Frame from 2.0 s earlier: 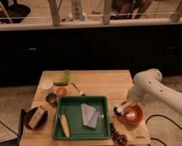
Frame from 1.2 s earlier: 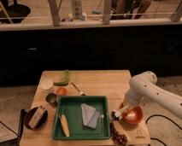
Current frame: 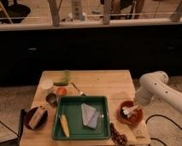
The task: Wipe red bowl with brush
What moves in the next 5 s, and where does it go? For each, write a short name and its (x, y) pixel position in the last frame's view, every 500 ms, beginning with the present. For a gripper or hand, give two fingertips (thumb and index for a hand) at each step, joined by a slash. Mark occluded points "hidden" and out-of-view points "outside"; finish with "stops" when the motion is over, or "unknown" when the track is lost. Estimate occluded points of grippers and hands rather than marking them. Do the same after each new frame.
white brush with black bristles: (130, 110) (133, 113) (137, 109) (135, 105) (130, 109) (136, 116) (145, 114) (136, 107) (132, 108) (133, 114) (140, 111)
robot's right gripper: (137, 109)/(136, 108) (141, 112)/(140, 111) (148, 110)/(147, 109) (145, 105)/(145, 104) (137, 106)/(136, 105) (144, 114)/(143, 113) (155, 113)/(154, 112) (146, 103)/(145, 102) (136, 104)/(135, 103) (141, 110)/(140, 109) (149, 109)/(148, 108)

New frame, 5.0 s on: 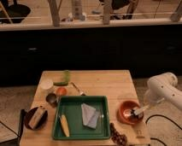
white brush with black bristles: (140, 111) (137, 103) (129, 107) (134, 111) (140, 112) (137, 110) (132, 112) (130, 113) stops
robot's right gripper: (149, 109)/(148, 108) (144, 102)/(143, 101) (137, 102)/(136, 101) (140, 107)/(139, 106) (148, 108)/(147, 107) (143, 104)/(142, 103) (136, 104)/(135, 103) (133, 104)/(132, 104) stops

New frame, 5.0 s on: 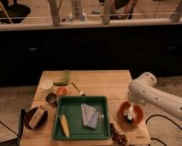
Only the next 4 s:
small dark red box: (65, 21) (65, 21) (65, 21) (65, 21) (65, 21) (65, 21) (67, 20) (70, 17) (70, 18)
human hand: outside outside outside outside (83, 6)/(80, 7) (75, 14)/(71, 15) (72, 17)/(68, 17) (73, 14)/(68, 14) (76, 15)/(71, 15)

